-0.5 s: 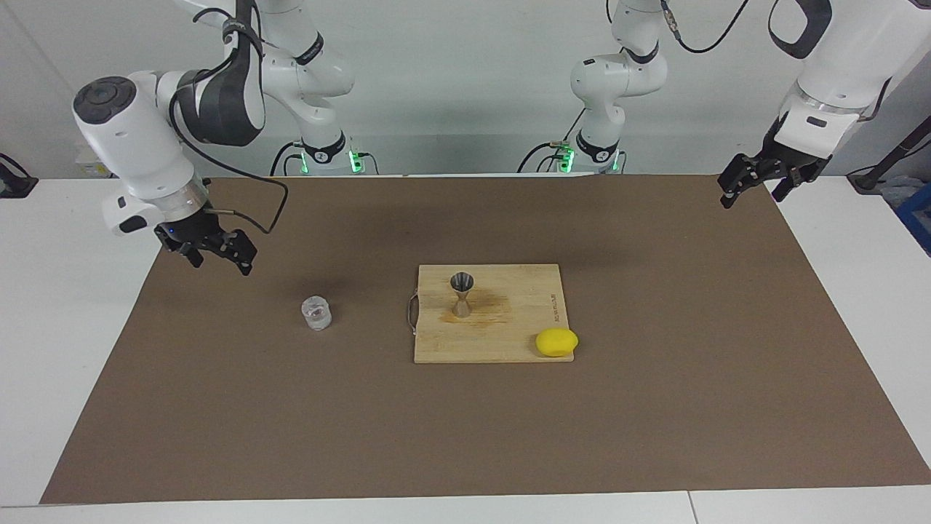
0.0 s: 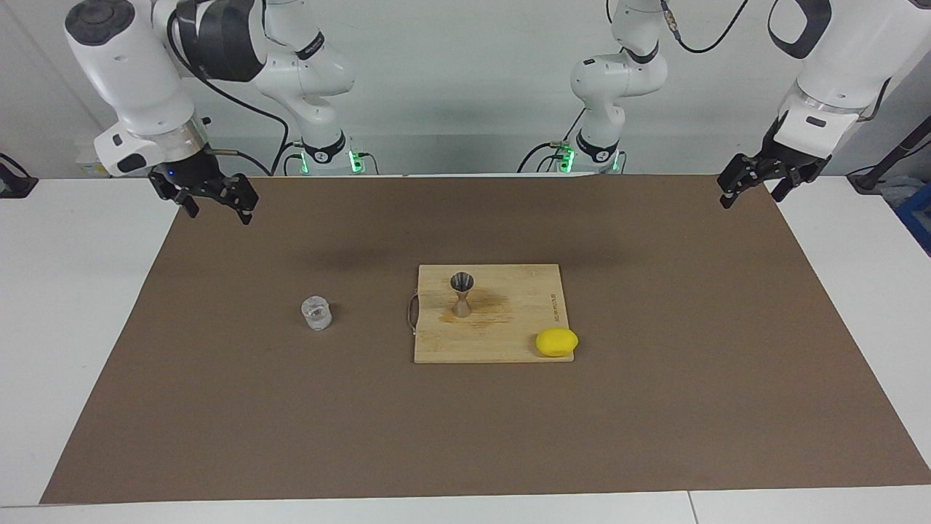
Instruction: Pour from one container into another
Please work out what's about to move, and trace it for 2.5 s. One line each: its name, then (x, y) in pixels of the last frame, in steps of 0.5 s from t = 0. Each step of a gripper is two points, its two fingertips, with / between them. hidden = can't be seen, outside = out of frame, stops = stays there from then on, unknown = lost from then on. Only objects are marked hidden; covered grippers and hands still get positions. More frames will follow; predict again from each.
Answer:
robot's right gripper: (195, 211)/(245, 217) (187, 184)/(239, 190) stops

